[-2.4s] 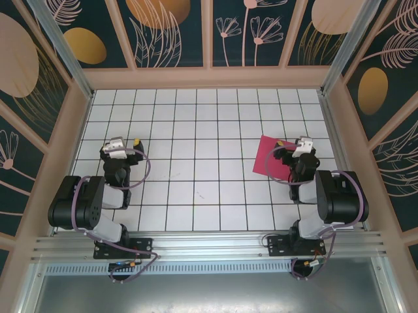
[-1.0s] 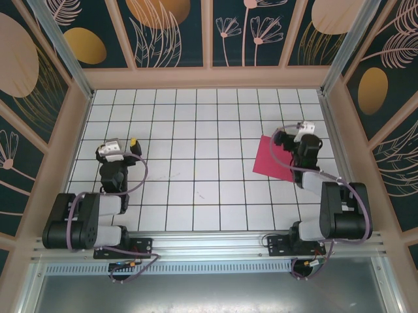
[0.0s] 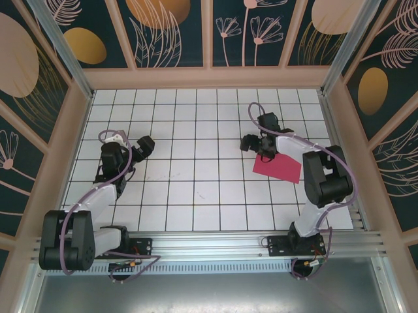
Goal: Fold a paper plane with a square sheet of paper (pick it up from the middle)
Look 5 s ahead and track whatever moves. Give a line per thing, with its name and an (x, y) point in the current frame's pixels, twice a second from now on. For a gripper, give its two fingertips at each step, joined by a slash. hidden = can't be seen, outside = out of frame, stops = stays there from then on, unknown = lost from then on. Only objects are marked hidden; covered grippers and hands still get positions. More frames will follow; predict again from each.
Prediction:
red square paper sheet: (280, 159) (265, 159) (257, 159) stops
robot's left gripper: (136, 148)/(150, 139) (138, 153)/(153, 143) (147, 151)/(162, 142) (181, 151)/(197, 147) (185, 152)/(202, 149) stops
robot's right gripper: (245, 147)/(262, 152) (234, 155)/(252, 157) (232, 154)/(251, 154) (246, 156)/(265, 156) (244, 159)/(263, 158) stops

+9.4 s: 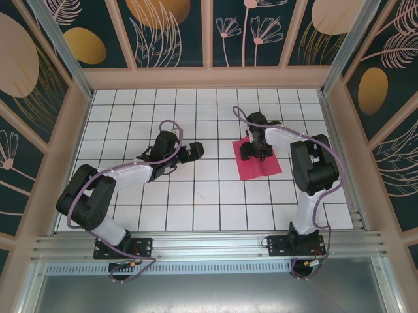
red square paper sheet: (256, 157) (256, 156) (256, 157) (256, 157) (255, 157) (255, 158) (255, 157) (254, 157) (253, 157) (250, 155) (245, 153)
robot's right gripper: (246, 158)/(261, 155) (247, 157)/(260, 155) (247, 157)/(259, 155) (249, 157)/(258, 156) (248, 157)/(257, 156) (247, 157)/(255, 156) (248, 156)/(255, 155) (247, 156)/(255, 156) (246, 157)/(254, 156) (241, 153)/(248, 153) (239, 158)/(252, 157)

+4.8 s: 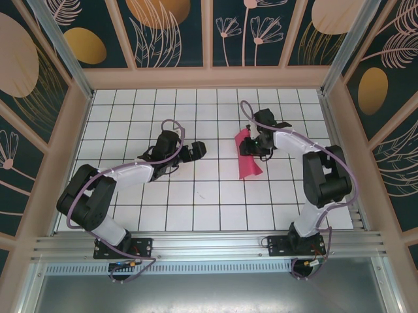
red square paper sheet: (248, 153) (240, 152) (232, 150) (228, 151) (232, 154) (236, 157) (238, 158) (240, 158) stops
robot's left gripper: (186, 152)/(203, 148) (186, 152)/(203, 148) (185, 154)/(202, 150) (185, 151)/(202, 147) (187, 151)/(203, 147) (187, 151)/(204, 147) (199, 153)/(211, 150) (216, 156)/(223, 155) (223, 161)/(229, 159) (229, 166)/(234, 164) (234, 164)/(235, 163)
robot's right gripper: (242, 153)/(250, 153) (235, 158)/(249, 157) (229, 154)/(238, 154) (219, 154)/(227, 156) (222, 157)/(235, 160) (229, 153)/(248, 158) (237, 154)/(255, 158) stops

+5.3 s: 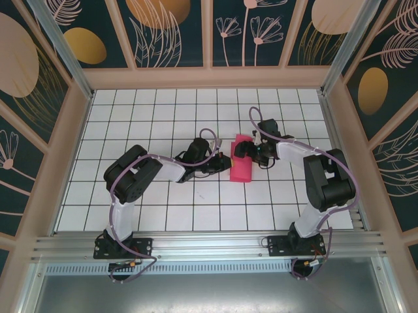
robot's left gripper: (233, 164)/(233, 164) (232, 164)/(232, 164) (231, 164)/(233, 163) (226, 162)/(232, 160) (224, 155)/(230, 153) (225, 155)/(230, 154) (226, 154)/(231, 152) (228, 152)/(233, 151) (232, 152)/(234, 152) (234, 156)/(235, 156) (234, 158)/(234, 157)
robot's right gripper: (237, 154)/(253, 160) (244, 148)/(258, 155) (243, 155)/(254, 159) (243, 155)/(254, 159) (243, 157)/(254, 160) stops

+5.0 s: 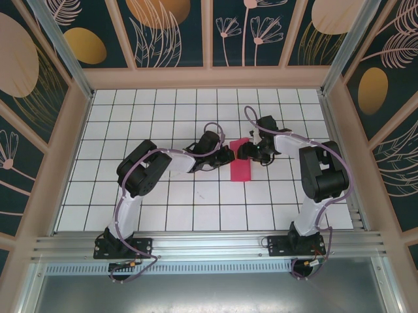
robot's right gripper: (240, 157)/(254, 160) (242, 145)/(252, 148) (241, 154)/(246, 156) (244, 160)/(249, 163) (243, 157)/(248, 160) (245, 167)/(250, 170) (246, 161)/(255, 164) (249, 161)/(256, 164) stops

